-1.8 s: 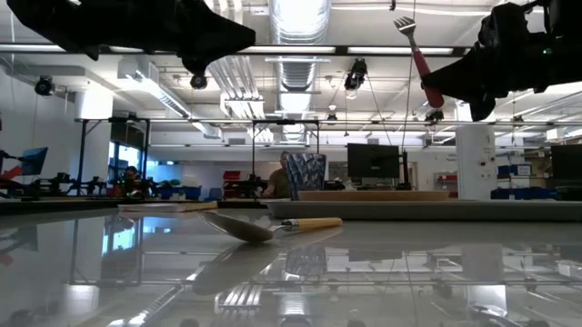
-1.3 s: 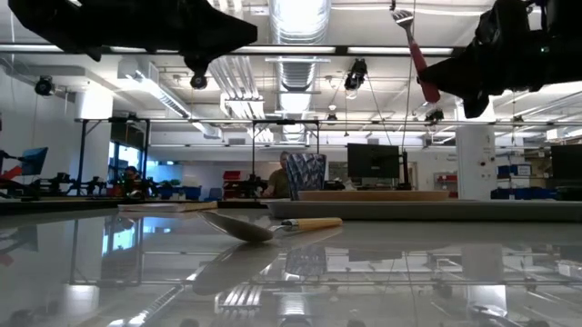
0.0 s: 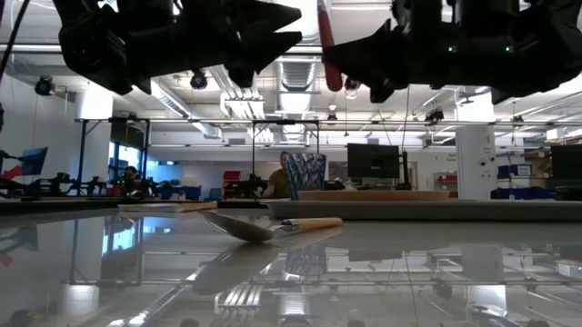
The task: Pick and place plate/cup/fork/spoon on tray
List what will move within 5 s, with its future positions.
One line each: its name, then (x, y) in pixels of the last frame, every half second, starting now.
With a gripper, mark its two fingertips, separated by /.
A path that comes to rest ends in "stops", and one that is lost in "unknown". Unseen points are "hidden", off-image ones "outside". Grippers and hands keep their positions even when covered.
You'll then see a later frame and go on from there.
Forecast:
fork with red handle: (326, 31) (309, 33) (284, 17) (269, 18) (268, 27) (270, 28) (271, 29) (292, 30) (346, 50) (406, 75) (454, 112)
robot's left gripper: (300, 35)/(299, 16) (301, 33)/(300, 19) (300, 26)/(299, 25) (264, 5)/(264, 5) (268, 19)/(267, 19) (268, 21)/(266, 20) (271, 21)/(269, 19) (277, 24)/(263, 11) (275, 33)/(260, 19) (276, 35)/(263, 22) (277, 36)/(264, 23)
robot's right gripper: (331, 53)/(331, 54) (306, 57)/(306, 57) (309, 52)/(308, 62) outside/(333, 11) outside/(282, 3) outside outside outside (318, 25)/(317, 27) (376, 73)/(376, 74) (409, 124)/(409, 125)

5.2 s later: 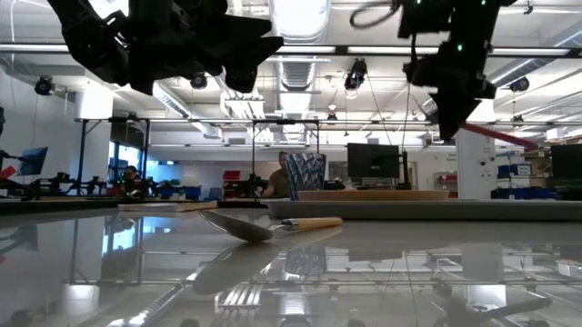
fork with red handle: (472, 128) (501, 153) (504, 163) (495, 173) (486, 184) hidden hidden hidden hidden hidden hidden
robot's left gripper: (280, 41)/(270, 29) (281, 43)/(272, 31) (283, 47)/(275, 35) (286, 56)/(282, 46) (286, 56)/(282, 47) (285, 56)/(281, 48) (285, 57)/(281, 49) (282, 66)/(278, 58) (280, 71)/(277, 65) stops
robot's right gripper: (438, 149)/(438, 150) (467, 178)/(467, 178) (470, 188)/(471, 189) (457, 186)/(458, 186) (452, 201)/(453, 201) (456, 221)/(458, 221) (450, 217)/(459, 216) (437, 184)/(439, 184) (439, 191)/(439, 191) (451, 211)/(451, 211) (446, 217)/(446, 217)

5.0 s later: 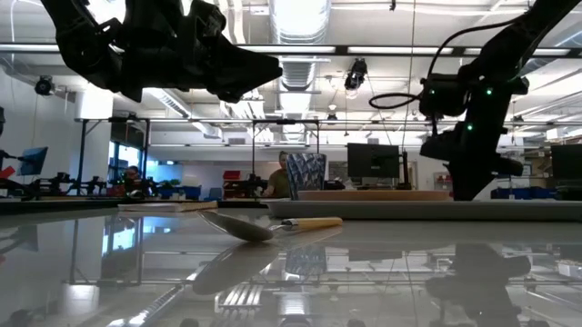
spoon with wooden handle: (270, 226) (270, 226) (270, 226) (270, 226) (270, 226) (270, 226) (270, 226) (270, 226) (288, 214) (316, 171) (387, 139)
robot's left gripper: (280, 72)/(276, 65) (280, 72)/(276, 65) (280, 72)/(276, 65) (277, 64)/(274, 57) outside (253, 6)/outside (254, 8)/outside stops
robot's right gripper: (445, 216)/(445, 216) (456, 220)/(456, 220) (457, 214)/(457, 214) (423, 155)/(423, 155) (377, 85)/(377, 85) (326, 93)/(325, 94) (293, 119)/(283, 126) (287, 146)/(269, 151) (286, 232)/(273, 229) (290, 188)/(288, 189) (366, 137)/(366, 138)

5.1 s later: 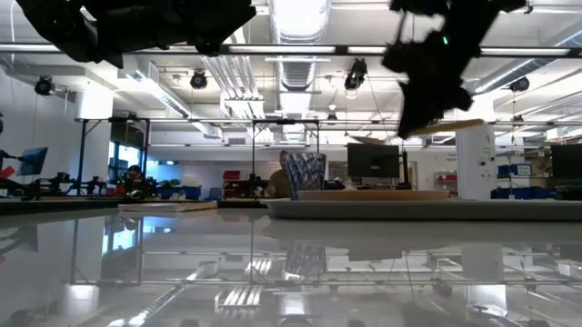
spoon with wooden handle: (416, 133) (468, 165) (486, 196) hidden hidden hidden hidden hidden hidden hidden hidden
robot's left gripper: (254, 12)/(250, 3) (254, 13)/(250, 5) (254, 13)/(250, 5) (255, 15)/(251, 8) (256, 19)/(253, 12) stops
robot's right gripper: (391, 141)/(392, 142) (461, 178)/(463, 179) (464, 209)/(467, 210) (455, 216)/(457, 217) (450, 218)/(455, 219) (432, 194)/(447, 199) (478, 192)/(479, 193) (482, 224)/(483, 224) (462, 210)/(462, 210) (477, 202)/(477, 202) (463, 193)/(463, 193)

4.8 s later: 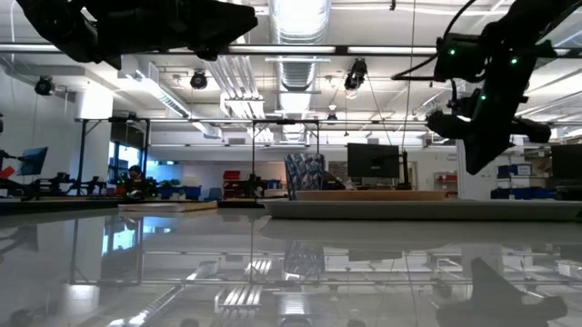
robot's left gripper: (256, 22)/(253, 15) (256, 22)/(253, 15) (256, 21)/(253, 14) (256, 20)/(253, 13) (256, 21)/(253, 13) (257, 24)/(254, 17) (257, 29)/(254, 22) (238, 55)/(233, 48) (183, 56)/(183, 56) (163, 66)/(163, 66) (165, 75)/(165, 75)
robot's right gripper: (461, 185)/(461, 185) (451, 198)/(451, 198) (456, 219)/(456, 219) (461, 209)/(461, 209) (457, 209)/(457, 209) (449, 196)/(449, 196) (424, 147)/(424, 147) (422, 92)/(422, 92) (447, 87)/(447, 87) (457, 88)/(457, 88) (460, 91)/(460, 91)

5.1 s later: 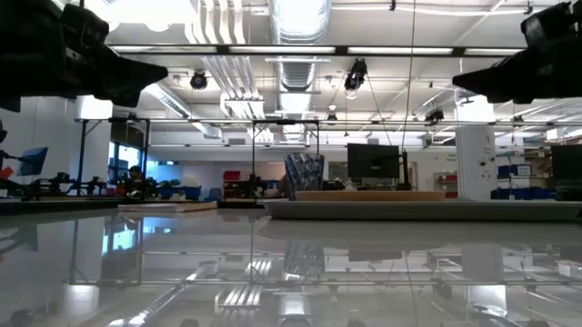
robot's left gripper: (167, 81)/(167, 81) (171, 107)/(171, 107) (171, 128)/(171, 128) (168, 149)/(168, 149) (164, 165)/(164, 165) (161, 177)/(161, 177) (158, 186)/(158, 186) stops
robot's right gripper: (457, 100)/(457, 100) (452, 112)/(452, 112) stops

